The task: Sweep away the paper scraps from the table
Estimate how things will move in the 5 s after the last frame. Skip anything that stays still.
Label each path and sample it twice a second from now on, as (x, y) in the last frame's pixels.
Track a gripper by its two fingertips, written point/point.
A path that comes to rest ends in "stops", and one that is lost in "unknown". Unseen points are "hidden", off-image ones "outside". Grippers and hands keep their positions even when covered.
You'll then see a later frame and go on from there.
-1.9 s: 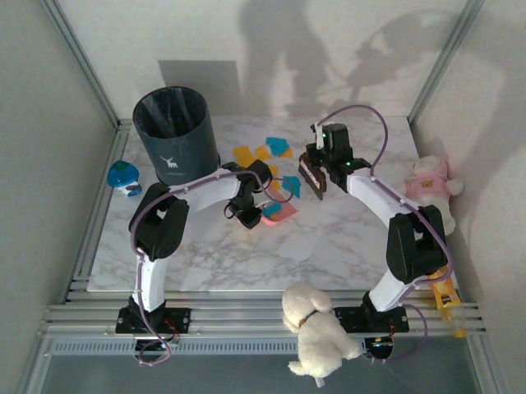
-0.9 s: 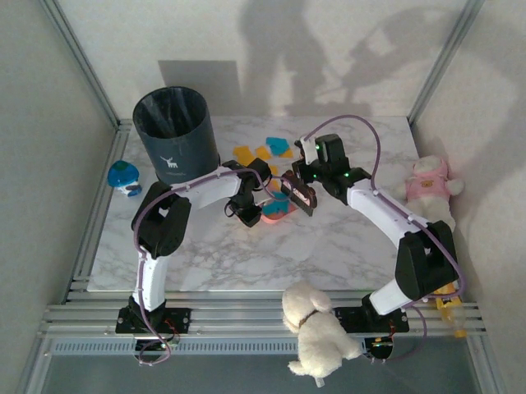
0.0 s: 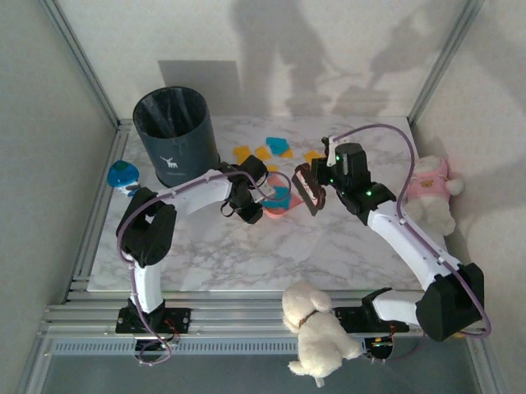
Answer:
pink dustpan: (276, 198) (278, 171) (264, 130) (228, 104) (205, 86) (196, 80) (190, 79) (184, 79) (179, 80) (177, 80) (182, 80)
brown hand brush: (311, 186) (333, 187) (334, 190) (333, 191) stops
blue paper scrap: (272, 202) (273, 174) (261, 132) (225, 107) (201, 94) (193, 87) (186, 89) (179, 92) hidden hidden hidden
blue paper scrap: (281, 197) (281, 168) (269, 122) (230, 94) (202, 78) (195, 75) (187, 77) (179, 82) (173, 92) (168, 94) hidden
robot's left gripper: (250, 214)/(255, 218) (253, 193)/(258, 197) (249, 159)/(254, 162) (226, 138)/(232, 139) (213, 122)/(217, 120) (209, 114)/(211, 111) (201, 106)/(202, 102) (199, 108)/(199, 103) (199, 107)/(197, 101) (197, 103)/(194, 98) (199, 107)/(197, 102)
robot's right gripper: (316, 161)/(323, 161) (337, 163)/(344, 163) (337, 165)/(345, 166) (336, 167)/(344, 167) (335, 169)/(342, 169) stops

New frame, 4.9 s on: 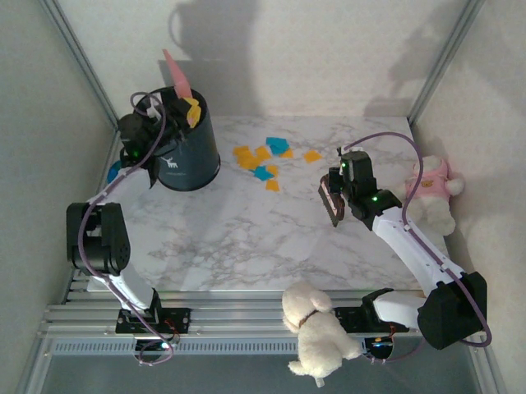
pink dustpan: (179, 81) (192, 77) (204, 92) (217, 118) (229, 145) (232, 153) (233, 156) (238, 160) (246, 171) (254, 195) (263, 213)
brown hand brush: (332, 195) (332, 195) (320, 188) (300, 177) (279, 165) (272, 161) (269, 162) (279, 173) (297, 186) (310, 192) (326, 190)
blue paper scrap: (262, 173) (262, 173) (262, 173) (262, 173) (262, 173) hidden hidden (274, 182) (287, 189) (298, 198) (302, 200)
orange paper scrap: (272, 185) (272, 185) (272, 185) (272, 185) (272, 185) (272, 185) (272, 185) hidden hidden hidden (296, 198)
orange paper scrap: (272, 170) (272, 170) hidden hidden hidden hidden hidden hidden hidden hidden (298, 180)
orange paper scrap: (247, 161) (247, 161) (247, 161) (247, 161) (247, 161) hidden hidden (265, 174) (276, 181) (284, 185) (285, 185)
robot's left gripper: (199, 108)/(197, 103) (202, 104)/(204, 100) (223, 127)/(230, 127) (228, 157)/(234, 159) (214, 175)/(220, 178) (212, 182)/(219, 185) (213, 185)/(219, 188) (216, 187)/(223, 191) (223, 196)/(228, 200) (230, 217)/(234, 222) (235, 229)/(239, 234)
robot's right gripper: (335, 171)/(343, 171) (335, 171)/(343, 171) (335, 170)/(342, 170) (321, 166)/(327, 166) (293, 140)/(298, 141) (279, 126)/(283, 129) (281, 134)/(286, 137) (292, 145)/(297, 147) (309, 157)/(316, 159) (317, 161)/(323, 163) (334, 162)/(342, 163)

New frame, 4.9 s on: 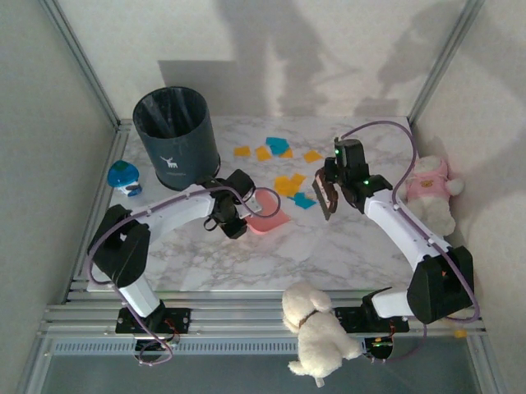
brown hand brush: (326, 190) (326, 190) (324, 191) (311, 197) (304, 209) (314, 198) (323, 186) (316, 176) (303, 178) (296, 191) (295, 200)
blue paper scrap: (302, 200) (302, 200) (302, 200) (288, 204) (275, 204) (274, 204) (273, 203) (271, 203) (271, 204) (268, 206) (265, 208)
orange paper scrap: (296, 198) (296, 198) (296, 198) (296, 202) hidden hidden (279, 210) (279, 209) (278, 209) (275, 206) (272, 204)
orange paper scrap: (298, 180) (298, 180) (298, 180) (298, 180) (298, 180) (298, 180) (298, 180) (298, 180) (287, 186) (278, 193) (274, 196)
orange paper scrap: (285, 185) (285, 185) (285, 185) (283, 185) (284, 188) (285, 189) (285, 190) (285, 190) (277, 192) (271, 194) (268, 195)
robot's right gripper: (331, 163)/(338, 164) (335, 166)/(342, 165) (318, 170)/(325, 169) (304, 177)/(310, 175) (298, 187)/(304, 184) (309, 178)/(316, 176) (322, 161)/(329, 160) (312, 151)/(318, 149) (295, 159)/(302, 157) (286, 171)/(292, 168) (289, 180)/(295, 177)

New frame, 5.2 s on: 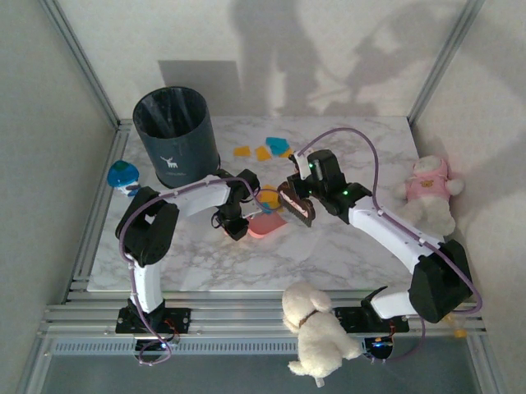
brown hand brush: (298, 200) (295, 179) (285, 176) (281, 183) (280, 194) (284, 193) (288, 193) (293, 193) (287, 197) (282, 202) (280, 204)
blue paper scrap: (265, 208) (261, 208) (258, 207) (255, 210) (251, 216) (249, 219) (247, 222) stops
orange paper scrap: (272, 204) (269, 204) (268, 202) (266, 205) (265, 212) (262, 216) (260, 220) stops
orange paper scrap: (274, 196) (270, 196) (268, 196) (268, 200) (267, 205) (267, 204) (268, 204) (268, 203) (266, 206) (265, 209) hidden
orange paper scrap: (268, 195) (266, 196) (264, 196) (264, 201) (263, 209) (261, 213) (260, 217) (258, 222) (259, 220) stops
robot's right gripper: (292, 178)/(298, 175) (290, 155)/(296, 153) (278, 154)/(284, 151) (274, 167)/(279, 163) (275, 173)/(280, 170) (275, 173)/(281, 171) (286, 167)/(292, 166) (290, 169)/(297, 168) (282, 172)/(288, 169) (277, 179)/(283, 177) (276, 180)/(281, 177)

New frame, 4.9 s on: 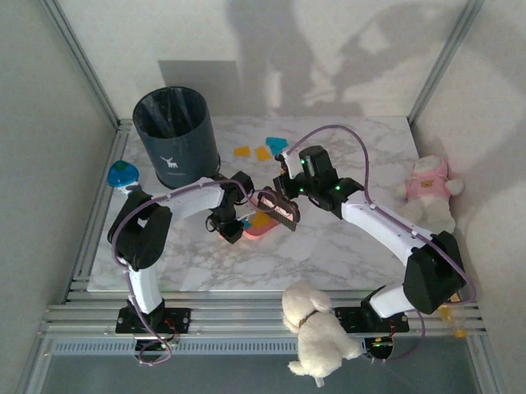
pink dustpan: (256, 222) (256, 217) (256, 215) (255, 218) (255, 220) (255, 220) (257, 213) (259, 188) (258, 145) (237, 107) (214, 86)
brown hand brush: (280, 204) (279, 204) (278, 201) (288, 197) (294, 193) (283, 197) (290, 194) (313, 191) (319, 193) stops
blue paper scrap: (246, 223) (246, 219) (246, 217) (246, 219) (246, 222) (246, 222) (247, 216) (251, 192) (252, 155) (234, 118) hidden
orange paper scrap: (258, 221) (257, 217) (258, 215) (259, 217) (259, 219) (258, 220) (260, 213) (261, 187) (261, 146) (240, 109) (211, 94)
orange paper scrap: hidden hidden hidden hidden (268, 204) hidden (262, 201) (265, 181) (264, 140) (243, 102) (215, 87)
orange paper scrap: (260, 218) (259, 214) (260, 213) (260, 216) (261, 218) (260, 218) (261, 211) (262, 184) (261, 142) (240, 105) (211, 90)
robot's left gripper: (228, 236)/(232, 240) (228, 230)/(232, 235) (228, 229)/(233, 234) (227, 232)/(231, 236) (227, 234)/(231, 238) (227, 235)/(231, 239) (229, 231)/(234, 236) (233, 209)/(238, 213) (244, 170)/(250, 172) (236, 141)/(242, 142) (218, 119)/(222, 117)
robot's right gripper: (276, 181)/(281, 178) (275, 180)/(281, 177) (276, 177)/(282, 174) (286, 169)/(293, 166) (290, 167)/(297, 166) (277, 173)/(283, 171) (284, 169)/(290, 167) (319, 165)/(327, 165) (323, 170)/(330, 170) stops

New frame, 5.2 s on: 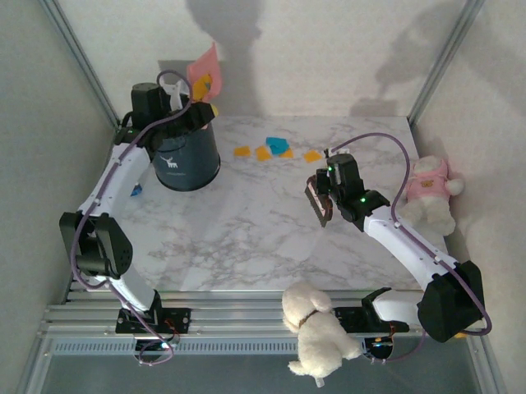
pink dustpan: (205, 79) (191, 72) (187, 78) (185, 77) (183, 77) (187, 79) (213, 95) (223, 122) (219, 137) (219, 141) (219, 141)
brown hand brush: (320, 196) (321, 197) (320, 198) (319, 198) (319, 197) (318, 197) (313, 196) (296, 186) (269, 157) (256, 142) (261, 147)
orange paper scrap: (199, 90) (167, 135) hidden hidden hidden hidden hidden hidden hidden hidden hidden
orange paper scrap: (203, 83) (186, 80) hidden hidden hidden hidden hidden hidden hidden hidden hidden
orange paper scrap: (200, 86) (184, 85) hidden hidden hidden hidden hidden hidden hidden hidden hidden
robot's left gripper: (213, 115)/(217, 112) (205, 105)/(206, 100) (205, 107)/(204, 102) (201, 103)/(197, 98) (198, 102)/(194, 97) (204, 101)/(204, 96) (222, 132)/(227, 131) (220, 157)/(227, 158) (211, 170)/(218, 171) stops
robot's right gripper: (322, 172)/(330, 172) (323, 173)/(330, 173) (323, 173)/(330, 173) (323, 174)/(330, 174) (323, 174)/(330, 174) (325, 173)/(332, 173) (323, 172)/(329, 173) (307, 159)/(313, 160) (280, 127)/(286, 129) (267, 114)/(271, 117) (273, 121)/(277, 125)

